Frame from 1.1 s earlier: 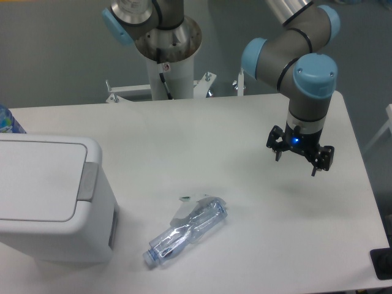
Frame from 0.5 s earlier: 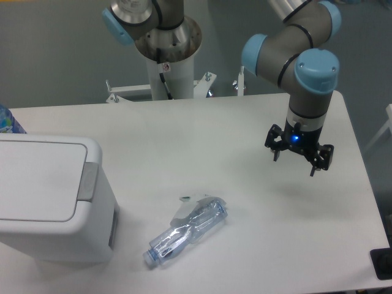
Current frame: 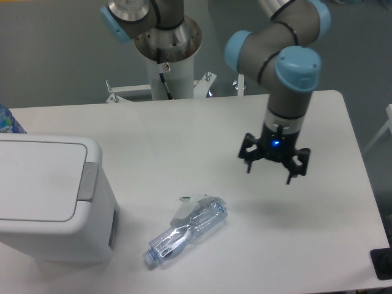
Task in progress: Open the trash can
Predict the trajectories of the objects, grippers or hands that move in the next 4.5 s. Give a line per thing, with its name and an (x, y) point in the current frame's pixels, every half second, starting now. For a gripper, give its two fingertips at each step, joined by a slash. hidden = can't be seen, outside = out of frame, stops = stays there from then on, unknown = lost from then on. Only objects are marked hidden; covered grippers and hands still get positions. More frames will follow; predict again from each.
gripper: (287, 179)/(251, 169) (250, 182)/(212, 175) (212, 179)/(169, 172) (164, 176)/(117, 167) (144, 183)/(96, 172) (141, 191)/(94, 180) (139, 193)/(93, 182) (140, 195)/(94, 185) (140, 194)/(93, 183) (203, 192)/(157, 190)

